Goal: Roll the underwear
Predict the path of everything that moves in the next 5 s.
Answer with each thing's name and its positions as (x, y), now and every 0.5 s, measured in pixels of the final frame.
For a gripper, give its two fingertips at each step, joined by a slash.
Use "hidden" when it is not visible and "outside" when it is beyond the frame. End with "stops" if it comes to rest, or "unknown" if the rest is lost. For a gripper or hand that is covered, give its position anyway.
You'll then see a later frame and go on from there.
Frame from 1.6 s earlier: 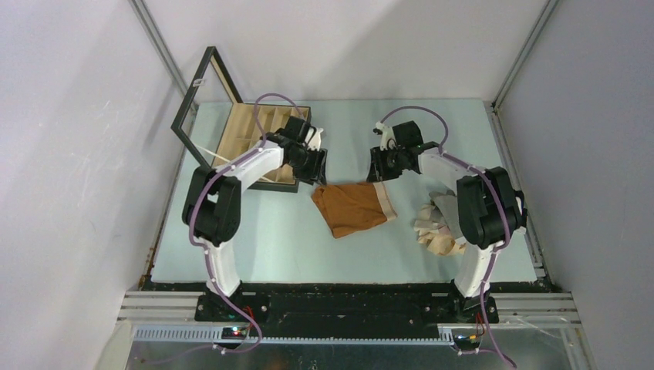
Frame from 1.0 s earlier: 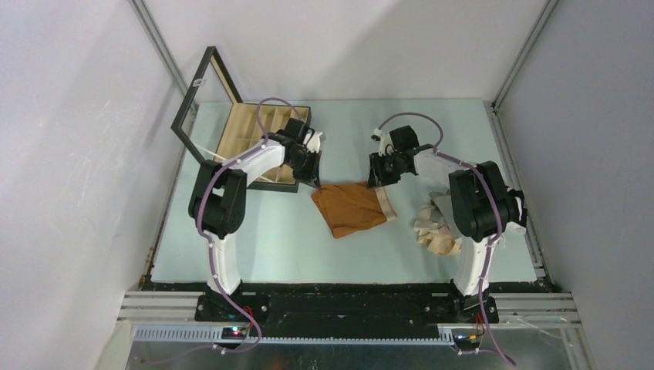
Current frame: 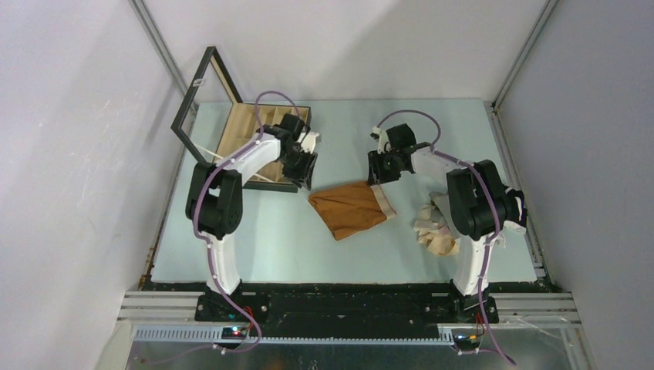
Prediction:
robot's left gripper: (302, 186)/(309, 188) (319, 182)/(321, 183) (326, 201)/(326, 201) (324, 190)/(325, 191) (323, 166)/(332, 170) (317, 211)/(321, 212) (322, 206)/(326, 208) (326, 209)/(330, 210) (321, 207)/(329, 210) (305, 184)/(322, 185) (305, 208)/(319, 207)
robot's right gripper: (369, 183)/(377, 182) (373, 176)/(378, 175) (368, 188)/(371, 187) (374, 195)/(376, 195) (385, 183)/(389, 183) (383, 187)/(384, 187) (384, 189)/(385, 189) (383, 186)/(384, 186) (378, 181)/(386, 182) (379, 202)/(398, 203) (373, 219)/(384, 219)

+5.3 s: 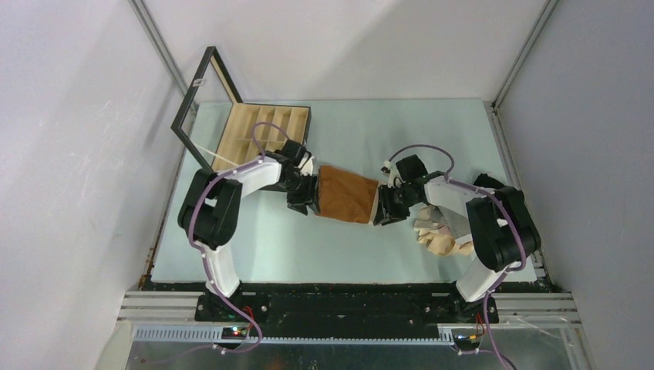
robot's left gripper: (309, 213)/(320, 213) (314, 215)/(321, 214) (314, 215)/(321, 214) (314, 215)/(322, 215) (314, 214)/(322, 214) (313, 214)/(324, 214) (307, 209)/(319, 212) (321, 219)/(321, 231) (328, 216)/(326, 225) (329, 217)/(326, 222) (331, 218)/(331, 218)
robot's right gripper: (375, 223)/(381, 223) (381, 216)/(381, 216) (386, 209)/(386, 209) (389, 209)/(392, 209) (387, 204)/(397, 203) (385, 203)/(390, 203) (387, 205)/(387, 205) (391, 219)/(391, 219) stops

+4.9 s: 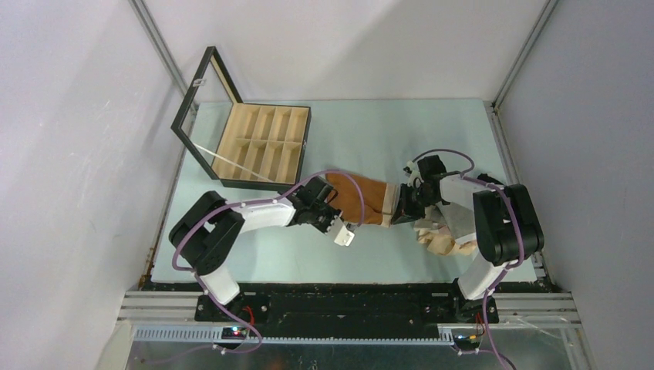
brown underwear with beige waistband: (361, 199) (360, 202) (360, 204) (360, 205) (359, 204) (359, 208) (360, 223) (360, 222) (360, 216) (360, 207) (361, 202)
robot's left gripper: (331, 218)/(331, 218) (329, 227)/(329, 227) (328, 230)/(328, 230) (328, 231)/(328, 231) (328, 232)/(328, 232) (328, 235)/(328, 235) (327, 241)/(327, 241) (327, 229)/(327, 229) (332, 204)/(332, 204) (334, 189)/(334, 189) (337, 182)/(337, 182)
robot's right gripper: (392, 221)/(392, 221) (394, 204)/(399, 200) (384, 232)/(383, 225) (386, 231)/(385, 223) (387, 221)/(386, 216) (389, 226)/(389, 226) (391, 244)/(391, 244) (392, 238)/(392, 238) (392, 219)/(392, 219) (392, 208)/(392, 208) (392, 208)/(392, 208)

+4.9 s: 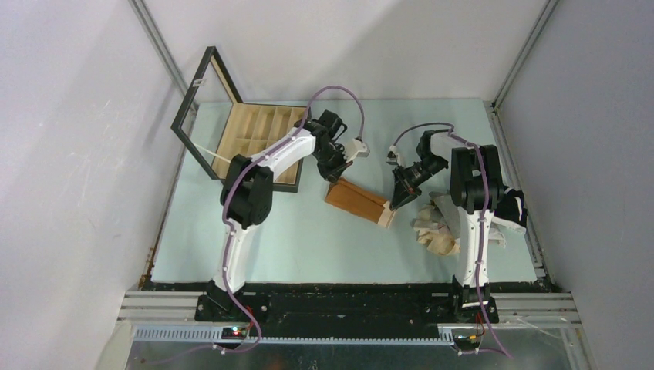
robot's left gripper: (336, 183)/(336, 183) (335, 171)/(338, 176) (312, 126)/(329, 133) (308, 196)/(325, 197) (306, 190)/(324, 191) (305, 189)/(323, 191) (307, 189)/(323, 192) (332, 225)/(334, 243) (340, 245)/(336, 261) (356, 242)/(352, 255) (357, 241)/(353, 251)
robot's right gripper: (392, 208)/(392, 208) (392, 203)/(396, 205) (402, 181)/(417, 174) (382, 197)/(391, 187) (381, 203)/(388, 194) (381, 206)/(386, 200) (377, 215)/(378, 215) (360, 232)/(366, 233) (361, 230)/(372, 230) (371, 237)/(374, 237) (368, 239)/(370, 240)

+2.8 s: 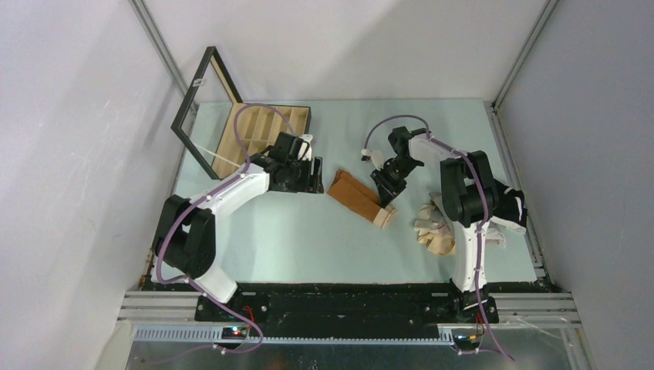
brown underwear with beige waistband: (362, 199) (362, 201) (362, 204) (362, 206) (362, 208) (362, 210) (363, 212) (363, 214) (363, 216) stops
robot's left gripper: (305, 189)/(323, 191) (322, 199)/(333, 212) (332, 240)/(329, 257) (350, 247)/(346, 261) (355, 240)/(351, 252) (358, 245)/(356, 249) (359, 243)/(359, 243) (367, 241)/(367, 241) (363, 242)/(363, 242) (360, 240)/(360, 240) (358, 239)/(358, 239)
robot's right gripper: (382, 207)/(384, 205) (365, 231)/(366, 232) (358, 235)/(369, 234) (367, 230)/(374, 230) (368, 239)/(371, 239) (368, 239)/(371, 239) (372, 219)/(383, 212) (373, 259)/(375, 232) (363, 256)/(363, 234) (361, 251)/(361, 236) (358, 247)/(358, 234)

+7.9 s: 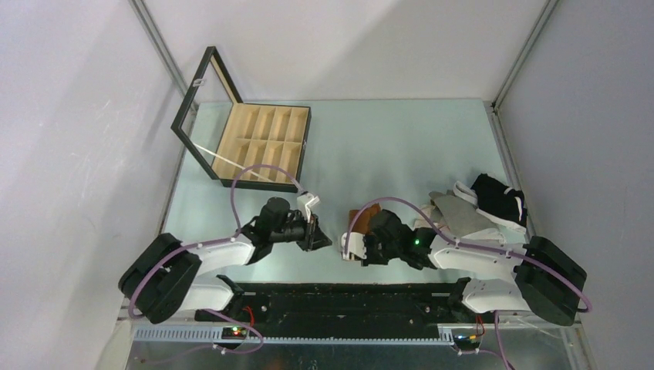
robot's left gripper: (330, 241)/(331, 242) (342, 244)/(344, 246) (350, 244)/(352, 255) (357, 236)/(360, 247) (355, 209)/(364, 219) (340, 236)/(341, 237) (362, 253)/(363, 254) (371, 249)/(372, 250) (376, 250)/(377, 250) (361, 208)/(369, 217) (331, 242)/(346, 244)
robot's right gripper: (362, 255)/(362, 255) (359, 243)/(359, 243) (375, 257)/(376, 238) (381, 228)/(387, 224) (379, 225)/(389, 224) (377, 226)/(384, 227) (372, 217)/(375, 218) (389, 193)/(397, 191) (375, 246)/(375, 239) (379, 256)/(381, 236) (374, 247)/(390, 241)

